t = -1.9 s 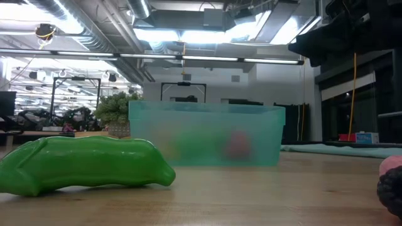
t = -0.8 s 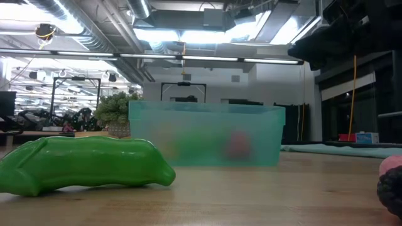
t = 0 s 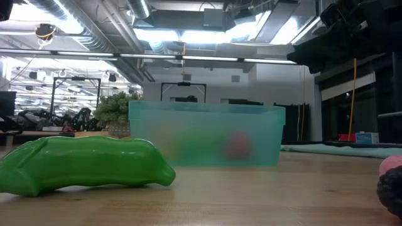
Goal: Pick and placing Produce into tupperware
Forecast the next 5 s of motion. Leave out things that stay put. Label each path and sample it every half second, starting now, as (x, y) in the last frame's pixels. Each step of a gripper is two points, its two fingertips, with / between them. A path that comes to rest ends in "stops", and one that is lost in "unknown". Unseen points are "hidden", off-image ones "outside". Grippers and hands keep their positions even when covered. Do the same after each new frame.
tan toy potato: hidden hidden hidden hidden hidden (26, 41) (68, 7) (100, 3) (142, 2) (153, 16) (163, 46)
robot's left gripper: outside outside outside outside outside outside (85, 17)/(89, 0) (109, 11)/outside (178, 7)/outside (162, 26)/(159, 10) (176, 58)/(172, 47)
robot's right gripper: (295, 51)/(288, 58) (295, 51)/(288, 58) (295, 51)/(288, 58) (295, 50)/(288, 58) (296, 56)/(289, 63) (296, 55)/(289, 63) (299, 53)/(290, 61) (302, 47)/(293, 58) (303, 47)/(293, 57) (310, 44)/(298, 55) (306, 44)/(295, 54)

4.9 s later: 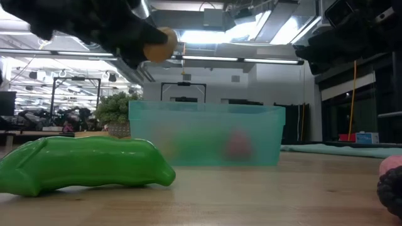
tan toy potato: (160, 45) (173, 51) (178, 55) (179, 62) (182, 88) (184, 117) hidden hidden hidden hidden hidden
robot's left gripper: (171, 53)/(166, 42) (185, 56)/(181, 45) (186, 66)/(185, 56) (184, 67)/(184, 58) (193, 100)/(194, 95) (190, 129)/(193, 128) (190, 129)/(193, 129) (199, 66)/(199, 61) (172, 61)/(168, 54) (155, 56)/(147, 47) (143, 46)/(129, 34)
robot's right gripper: (309, 43)/(297, 53) (306, 48)/(295, 57) (306, 49)/(296, 59) (308, 54)/(297, 64) (308, 56)/(297, 66) (308, 58)/(297, 67) (307, 59)/(297, 68) (308, 61)/(298, 71) (305, 60)/(295, 69) (332, 49)/(318, 62) (337, 7)/(320, 23)

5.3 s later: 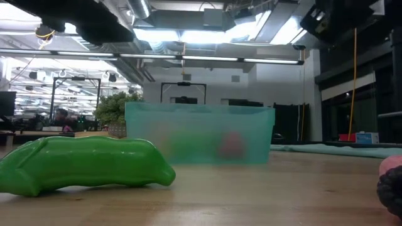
pink toy produce: (398, 175) (398, 175) (398, 175) (398, 175) (398, 175) (398, 175) (398, 175) (391, 174) (388, 174) (366, 157) (327, 110)
robot's left gripper: (134, 38)/(117, 25) (129, 35)/(110, 21) stops
robot's right gripper: (353, 12)/(333, 31) outside/(374, 60) outside outside/(388, 143) outside/(371, 155) outside/(374, 183) outside/(370, 194) outside/(371, 197) outside/(367, 196) (384, 185)/(343, 179) (368, 147)/(337, 149)

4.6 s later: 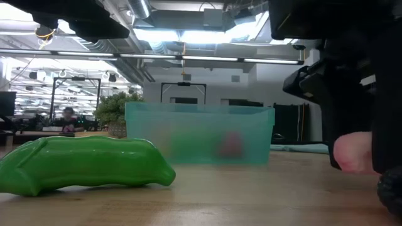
pink toy produce: (361, 153) (319, 99) (291, 64) (272, 42) (256, 38) (243, 48) (232, 61) (216, 67) (210, 66) (199, 92) (197, 113)
robot's left gripper: (128, 34)/(109, 21) (128, 36)/(108, 23) (127, 36)/(108, 24) (129, 37)/(111, 25) (144, 54)/(131, 46) (153, 57)/(140, 49) (139, 54)/(125, 45) (138, 59)/(123, 51) (136, 65)/(121, 57) stops
robot's right gripper: (381, 177)/(343, 173) (353, 132)/(326, 136) (284, 29)/(272, 43) (269, 34)/(260, 47) (247, 40)/(243, 49) (237, 45)/(234, 53) (229, 58)/(227, 65) (210, 70)/(207, 76) (210, 68)/(207, 74) (198, 94)/(195, 98) (196, 118)/(193, 121)

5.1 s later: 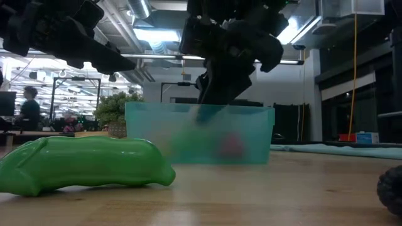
pink toy produce: (197, 116) (197, 130) (163, 140) stops
robot's left gripper: (135, 67)/(118, 59) (133, 70)/(117, 62) (134, 64)/(118, 54) (130, 41)/(115, 21) (118, 33)/(96, 8) (108, 38)/(87, 15) (70, 45)/(43, 19) outside outside outside outside
robot's right gripper: (198, 123)/(194, 126) (196, 123)/(191, 126) (199, 110)/(194, 115) (215, 68)/(208, 77) (231, 35)/(225, 46) stops

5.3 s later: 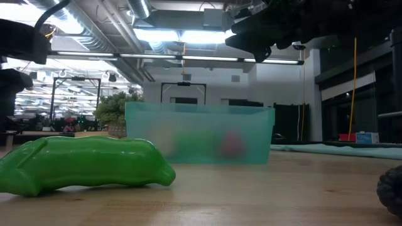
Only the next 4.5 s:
robot's left gripper: outside outside outside outside outside (71, 79)/(64, 76) (101, 40)/(96, 34) (114, 45)/(108, 38) (127, 48)/(121, 42) (149, 48)/(145, 43)
robot's right gripper: (231, 32)/(225, 43) (231, 32)/(225, 43) (231, 31)/(225, 42) (231, 31)/(225, 42) (231, 31)/(225, 42) (254, 31)/(246, 42) (288, 38)/(276, 48) (293, 36)/(280, 47) stops

